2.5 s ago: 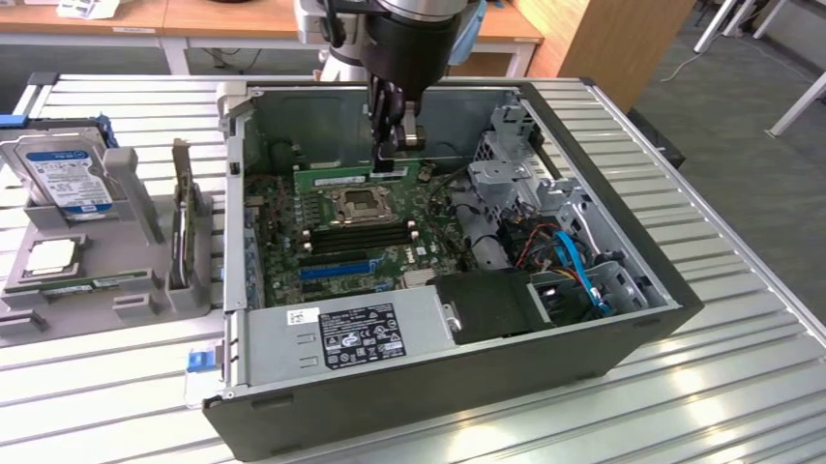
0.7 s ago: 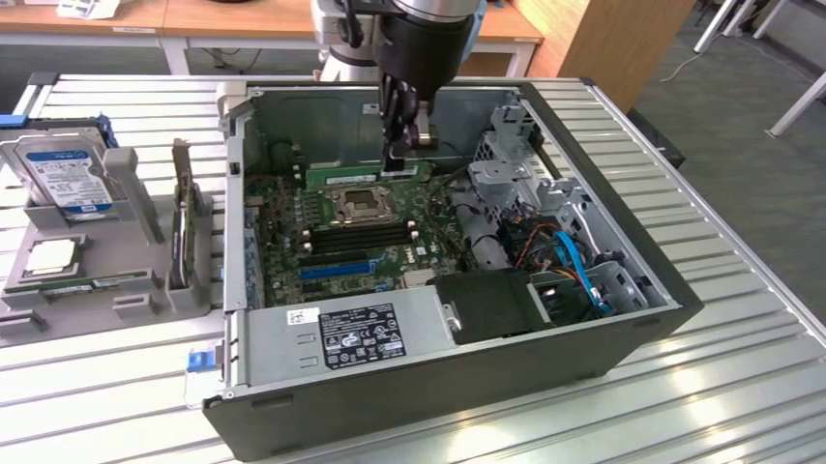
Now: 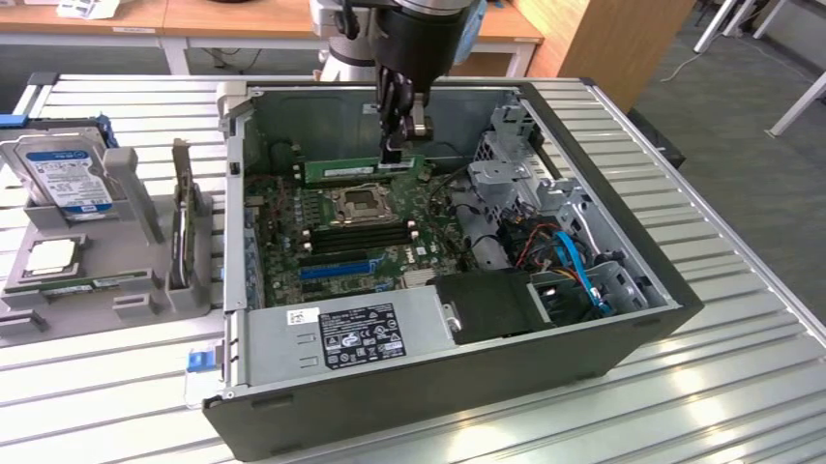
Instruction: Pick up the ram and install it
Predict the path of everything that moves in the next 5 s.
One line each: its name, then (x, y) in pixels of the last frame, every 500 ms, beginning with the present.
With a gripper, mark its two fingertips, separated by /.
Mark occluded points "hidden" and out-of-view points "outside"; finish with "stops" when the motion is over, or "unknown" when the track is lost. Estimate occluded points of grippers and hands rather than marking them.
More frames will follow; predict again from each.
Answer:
robot gripper: (391, 164)/(392, 159) (389, 161)/(391, 156) (388, 159)/(390, 154) (388, 159)/(390, 153) (388, 160)/(390, 154) (388, 162)/(390, 157) (388, 165)/(390, 160) (388, 168)/(390, 163) (388, 172)/(390, 167) (387, 177)/(389, 172) (387, 182)/(388, 177)

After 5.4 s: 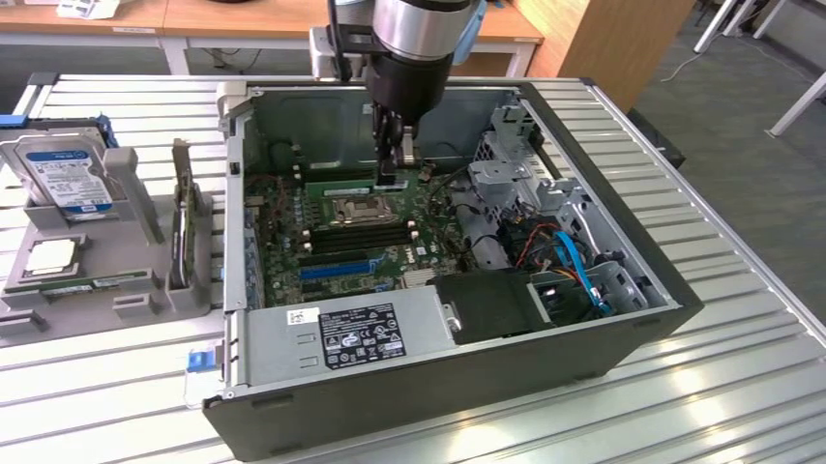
green RAM stick: (361, 188) (361, 193) (361, 196) (361, 201) (361, 205) (361, 209) stops
robot gripper: (386, 186)/(387, 180) (386, 189)/(387, 184) (385, 193)/(386, 187) (384, 197)/(385, 192) (383, 201)/(385, 196) (383, 205)/(385, 200) stops

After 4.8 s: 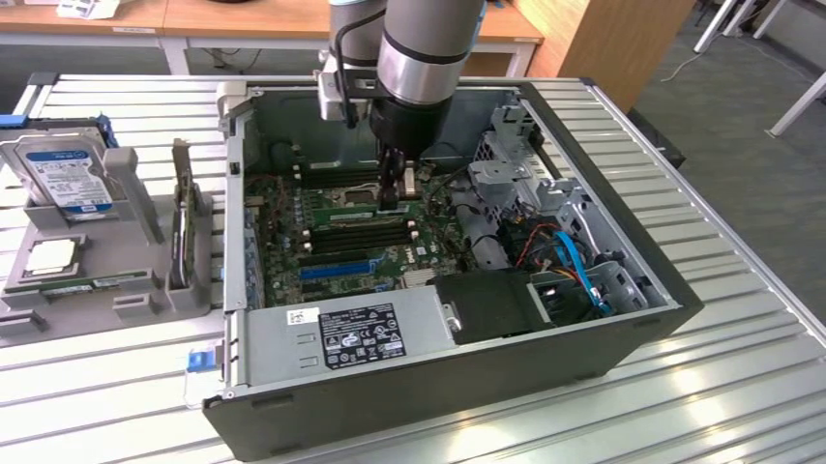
green RAM stick: (365, 214) (365, 214) (365, 214) (365, 218) (365, 221) (365, 224) stops
robot gripper: (387, 210)/(388, 205) (387, 210)/(388, 205) (387, 210)/(388, 205) (387, 214)/(388, 209) (387, 217)/(388, 212) (386, 220)/(387, 215) (386, 222)/(387, 217) stops

